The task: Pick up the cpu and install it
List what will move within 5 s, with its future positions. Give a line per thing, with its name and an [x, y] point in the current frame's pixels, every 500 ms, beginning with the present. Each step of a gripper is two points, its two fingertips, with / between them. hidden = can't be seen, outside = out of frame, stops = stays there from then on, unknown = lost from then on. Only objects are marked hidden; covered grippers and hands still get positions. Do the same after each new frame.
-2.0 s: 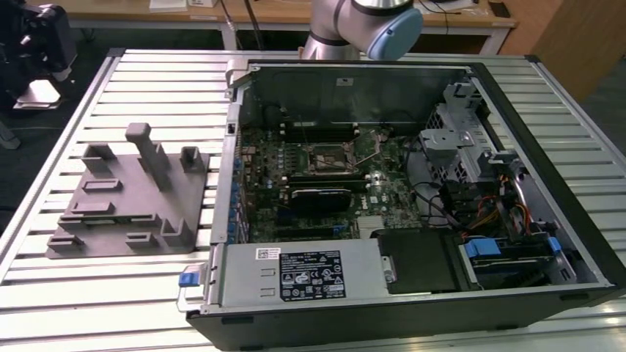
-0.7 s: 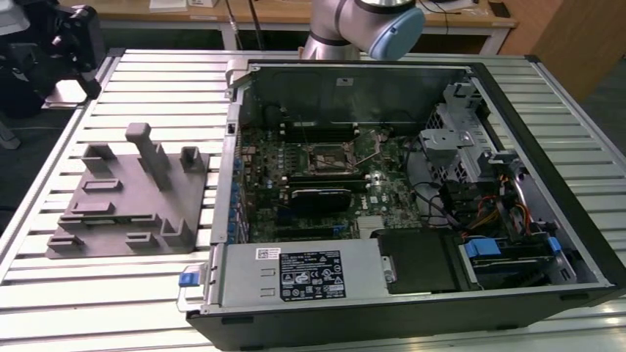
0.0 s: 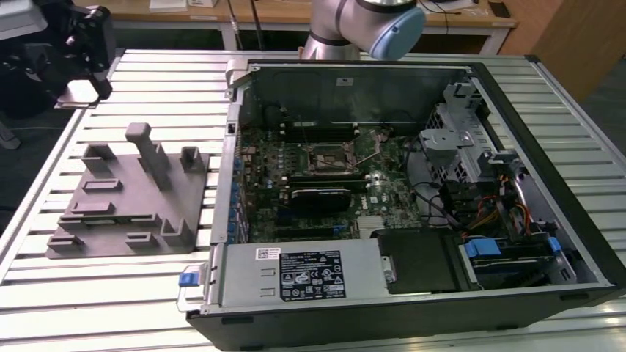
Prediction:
silver square CPU: [78, 94] [87, 94] [97, 94] [107, 94] [118, 94] [128, 94] [139, 94] [150, 94] [163, 93] [177, 93] [193, 93]
gripper: [115, 108]/[79, 109] [123, 108]/[87, 109] [131, 108]/[95, 108] [141, 108]/[105, 108] [150, 108]/[114, 108] [160, 107]/[124, 108] [169, 107]/[134, 108] [180, 107]/[145, 107] [192, 107]/[157, 107] [202, 107]/[168, 107] [220, 106]/[185, 107]

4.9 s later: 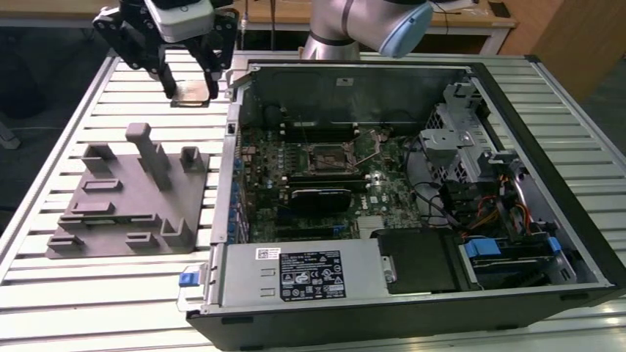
silver square CPU: [191, 93] [202, 93] [215, 93] [227, 93] [241, 92] [254, 92] [267, 92] [282, 92] [296, 92] [311, 92] [324, 93]
gripper: [216, 106]/[181, 107] [229, 106]/[194, 107] [240, 106]/[205, 106] [252, 106]/[217, 106] [264, 106]/[230, 106] [276, 105]/[242, 106] [288, 105]/[254, 106] [302, 105]/[268, 105] [315, 105]/[282, 105] [329, 104]/[296, 105] [342, 105]/[309, 105]

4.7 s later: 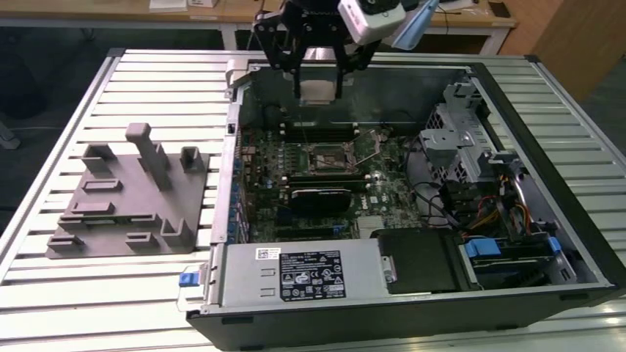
silver square CPU: [317, 92] [329, 93] [338, 97] [344, 102] [345, 107] [345, 111] [345, 116] [345, 120] [344, 125] [344, 129] [343, 133]
gripper: [334, 104]/[302, 105] [347, 106]/[314, 106] [356, 109]/[324, 109] [360, 113]/[328, 113] [359, 117]/[329, 118] [359, 122]/[329, 122] [359, 126]/[330, 126] [359, 130]/[330, 130] [359, 134]/[330, 134] [358, 137]/[329, 138] [357, 141]/[329, 142]

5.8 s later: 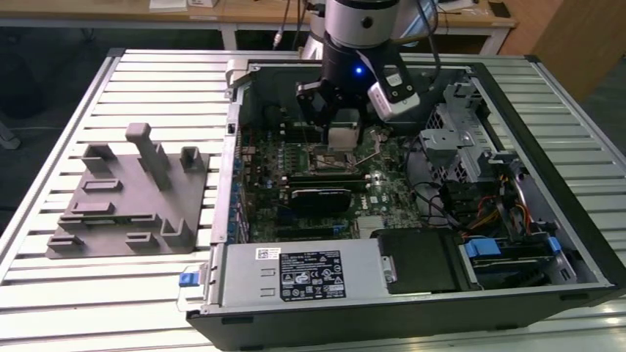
silver square CPU: [342, 139] [340, 142] [339, 144] [338, 146] [337, 147] [336, 146] stops

